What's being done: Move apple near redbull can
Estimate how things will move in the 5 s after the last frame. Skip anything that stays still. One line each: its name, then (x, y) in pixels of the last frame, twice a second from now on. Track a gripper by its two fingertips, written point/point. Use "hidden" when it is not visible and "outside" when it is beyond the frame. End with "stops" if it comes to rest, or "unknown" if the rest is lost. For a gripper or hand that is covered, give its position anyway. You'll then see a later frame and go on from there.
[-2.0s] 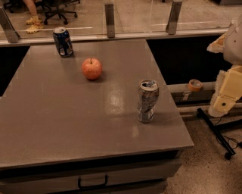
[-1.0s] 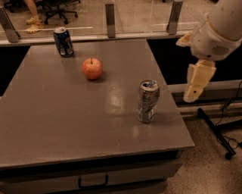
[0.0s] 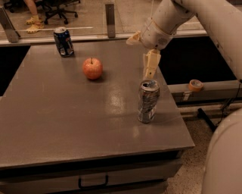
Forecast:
red apple: (92, 69) (92, 69) (92, 69) (92, 69) (92, 69) (92, 69) (92, 69) (91, 68) (98, 65) (110, 61) (121, 56)
robot gripper: (127, 42)/(147, 80) (118, 49)/(133, 85) (108, 55)/(120, 90) (101, 58)/(109, 92) (98, 54)/(104, 87) (96, 50)/(99, 82) (95, 53)/(95, 81) (92, 59)/(93, 79) (98, 58)/(101, 76) (108, 54)/(112, 71) (119, 49)/(124, 66)

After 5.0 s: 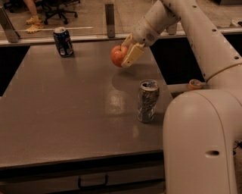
red apple: (121, 56) (130, 58) (140, 60) (146, 66) (152, 69) (154, 74) (155, 81) (155, 84) (154, 84) (153, 85) (155, 86)
robot gripper: (119, 49)/(124, 66) (129, 51)/(134, 68) (138, 53)/(144, 70) (145, 58)/(151, 75) (150, 62)/(158, 80) (150, 65)/(161, 85) (149, 73)/(162, 93) (147, 76)/(162, 97) (145, 76)/(162, 97) (145, 77)/(162, 97) (146, 78)/(164, 100)

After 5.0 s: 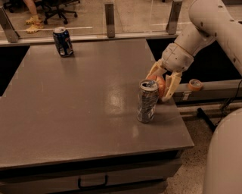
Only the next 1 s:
robot gripper: (146, 78)/(164, 100) (142, 71)/(175, 100) (144, 58)/(178, 95)

